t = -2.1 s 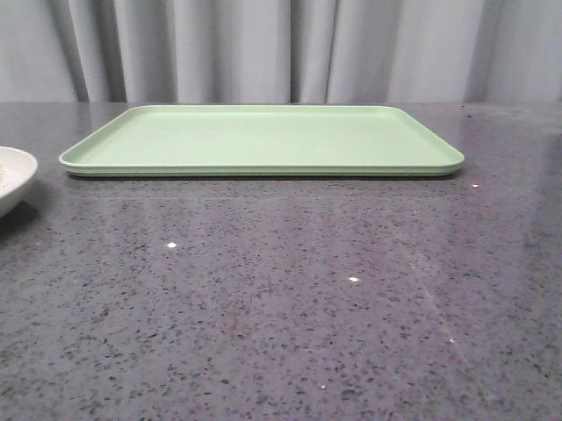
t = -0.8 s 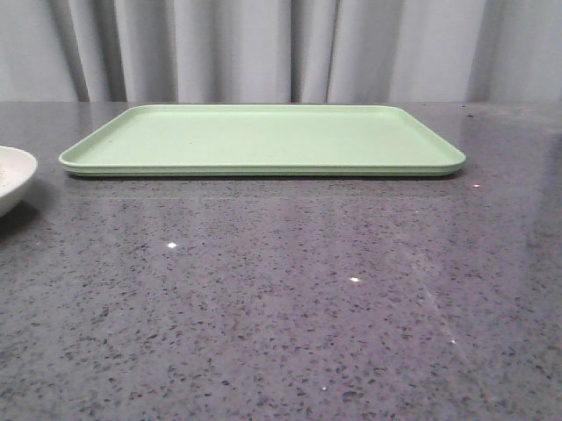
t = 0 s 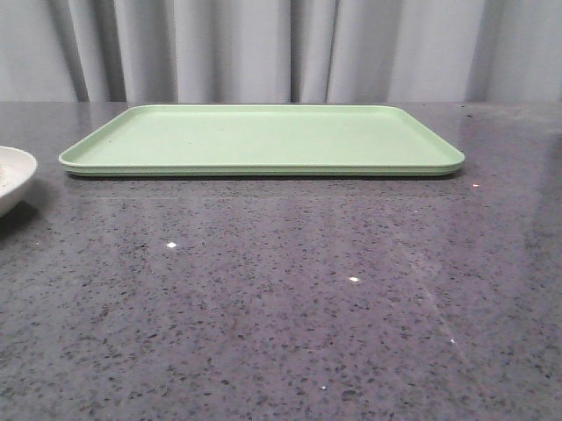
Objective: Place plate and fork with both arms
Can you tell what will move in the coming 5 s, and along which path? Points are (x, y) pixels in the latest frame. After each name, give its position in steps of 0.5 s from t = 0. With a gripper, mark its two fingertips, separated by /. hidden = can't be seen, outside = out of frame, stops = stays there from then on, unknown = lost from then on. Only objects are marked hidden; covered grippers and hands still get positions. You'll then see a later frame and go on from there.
pale pink plate: (12, 178) (12, 178) (12, 178) (12, 178) (12, 178) (12, 178) (12, 178) (13, 179) (17, 185) (32, 176) (79, 84)
yellow fork: hidden hidden hidden hidden hidden hidden hidden hidden (4, 174) (27, 161) (108, 79)
light blue spoon: hidden hidden hidden hidden hidden hidden hidden hidden hidden (14, 146) (81, 72)

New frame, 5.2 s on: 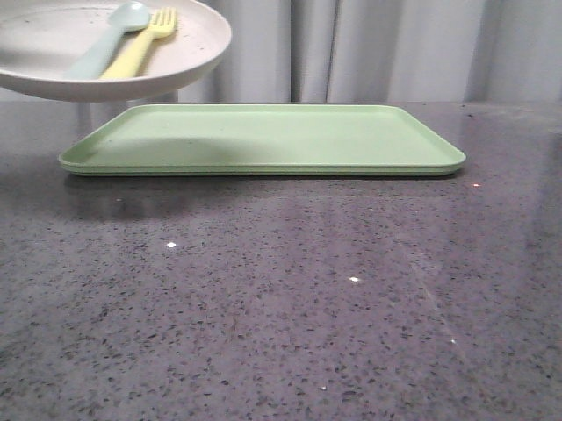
pale pink plate: (98, 47) (210, 71) (240, 103) (241, 119) (242, 126) stops
yellow fork: (140, 46) (248, 73) (272, 105) (272, 120) (272, 125) stops
light blue spoon: (107, 43) (222, 70) (248, 103) (249, 118) (249, 124) stops
robot's left gripper: outside (135, 52)/(138, 51) (155, 92)/(158, 90) (158, 109)/(161, 108) (149, 112)/(170, 101) (112, 68)/(137, 58) outside outside stops
robot's right gripper: outside outside outside outside outside outside outside outside outside (292, 1)/(338, 8) (268, 87)/(310, 91)

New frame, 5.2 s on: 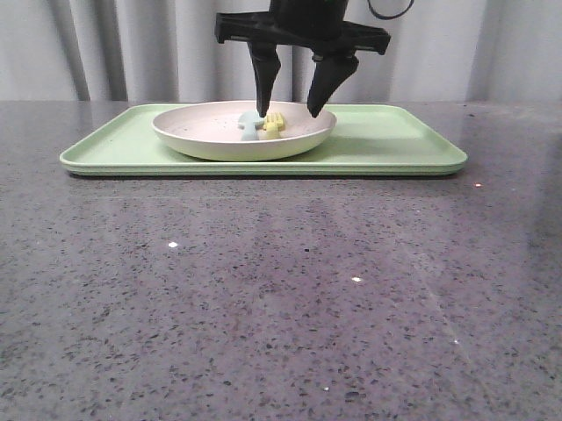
yellow fork: (272, 128) (277, 118) (281, 108) (285, 97) (356, 54) (366, 84) (383, 94) (386, 108) (383, 133) (376, 136) (376, 136)
robot's right gripper: (268, 106)/(309, 109) (267, 134)/(308, 135) (283, 135)/(291, 135) (285, 107)/(293, 107) (352, 63)/(360, 64) (363, 86)/(371, 87) (387, 102)/(395, 102) (386, 115)/(394, 114) (373, 132)/(395, 131) (368, 106)/(403, 105) (378, 23)/(415, 26)

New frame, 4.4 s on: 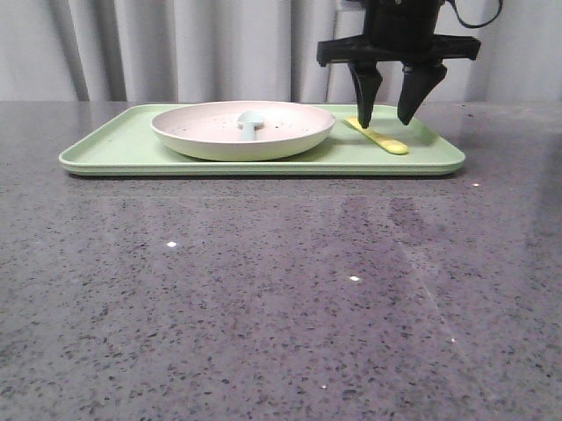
robot's right gripper: (367, 121)/(401, 119) (377, 34)/(413, 35) (422, 36)/(465, 39) (510, 3)/(559, 11) outside outside stops

